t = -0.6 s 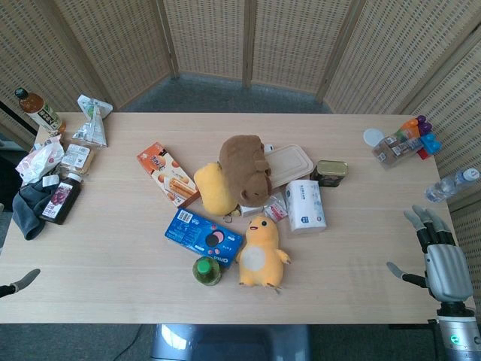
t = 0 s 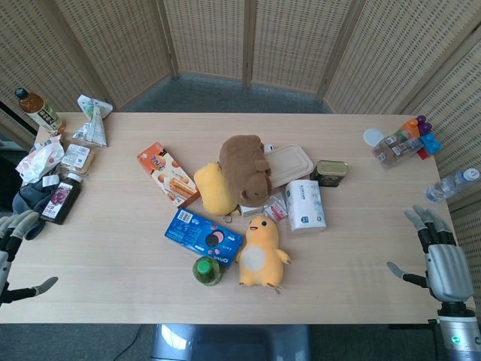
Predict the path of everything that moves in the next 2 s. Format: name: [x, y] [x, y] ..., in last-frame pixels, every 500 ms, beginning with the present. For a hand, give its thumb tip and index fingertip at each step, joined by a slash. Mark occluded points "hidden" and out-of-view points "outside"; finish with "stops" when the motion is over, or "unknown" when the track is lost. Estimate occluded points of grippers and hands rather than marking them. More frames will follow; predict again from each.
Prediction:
left robot hand: [57, 278]/[38, 214] [104, 282]/[113, 222] [162, 292]/[181, 238] [194, 291]/[212, 243] [206, 288]/[221, 244]
right robot hand: [388, 262]/[405, 211] [389, 262]/[406, 211] [391, 261]/[411, 209] [393, 260]/[413, 208] [395, 259]/[416, 208]

